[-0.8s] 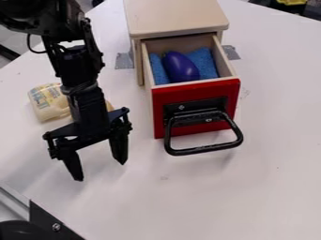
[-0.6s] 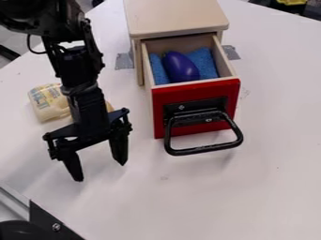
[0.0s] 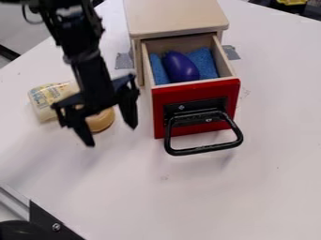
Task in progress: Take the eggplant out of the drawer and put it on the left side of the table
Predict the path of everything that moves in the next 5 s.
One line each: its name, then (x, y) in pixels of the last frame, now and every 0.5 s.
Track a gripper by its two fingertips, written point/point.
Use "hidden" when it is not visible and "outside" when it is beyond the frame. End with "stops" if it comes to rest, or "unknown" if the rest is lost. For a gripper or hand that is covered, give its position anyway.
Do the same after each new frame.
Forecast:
robot gripper: (91, 146)/(134, 128) (116, 108)/(157, 87) (141, 86)/(182, 66) (151, 82)/(192, 63) (154, 82)/(194, 64) (157, 74)/(197, 57) (160, 76)/(200, 61) (164, 83)/(203, 69) (164, 87)/(203, 75) (164, 83)/(198, 72) (167, 87)/(200, 75)

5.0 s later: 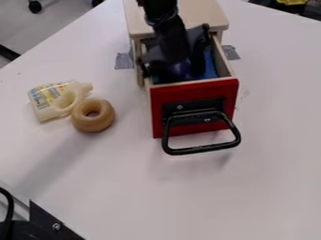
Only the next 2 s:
purple toy eggplant: (178, 69) (175, 46) (154, 41) (111, 65) (92, 92)
robot gripper: (167, 87)/(200, 75) (164, 64)/(197, 48) (142, 59)/(177, 40) (97, 84)/(133, 65) (78, 109)/(116, 92)

